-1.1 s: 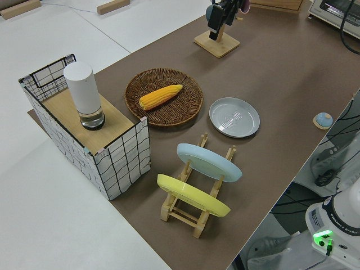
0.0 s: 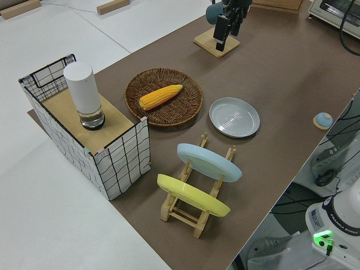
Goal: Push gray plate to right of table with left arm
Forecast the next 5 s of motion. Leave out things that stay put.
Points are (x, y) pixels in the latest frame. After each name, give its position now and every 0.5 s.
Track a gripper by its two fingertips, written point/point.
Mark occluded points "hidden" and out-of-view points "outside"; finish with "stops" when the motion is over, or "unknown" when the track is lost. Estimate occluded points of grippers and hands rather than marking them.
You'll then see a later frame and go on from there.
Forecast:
gray plate: (235, 117) (235, 117) (235, 117) (235, 117) (235, 117) (235, 117) (235, 117) (235, 117) (236, 117) (237, 117) (244, 111)
black robot gripper: (219, 51)/(221, 49) (218, 78)/(220, 77) (216, 106)/(218, 105) (215, 133)/(217, 131) (218, 137)/(220, 136) (220, 141)/(222, 139) (222, 143)/(223, 141) (223, 142)/(225, 140) (225, 139)/(227, 137) (227, 136)/(229, 134) (236, 129)/(238, 127)

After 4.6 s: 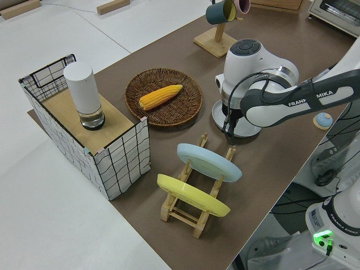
gray plate: (237, 117) (245, 110) (254, 102) (263, 95) (274, 87) (286, 80) (297, 72) (303, 67) stops
black robot gripper: (227, 135)/(229, 133) (238, 127)/(240, 125) (249, 119)/(251, 118) (261, 112)/(263, 110) (274, 104)/(276, 102) (287, 96)/(289, 95) (300, 89)/(302, 87) (307, 84)/(309, 82) (304, 83)/(305, 81) (297, 84)/(299, 82) (276, 73)/(278, 71)

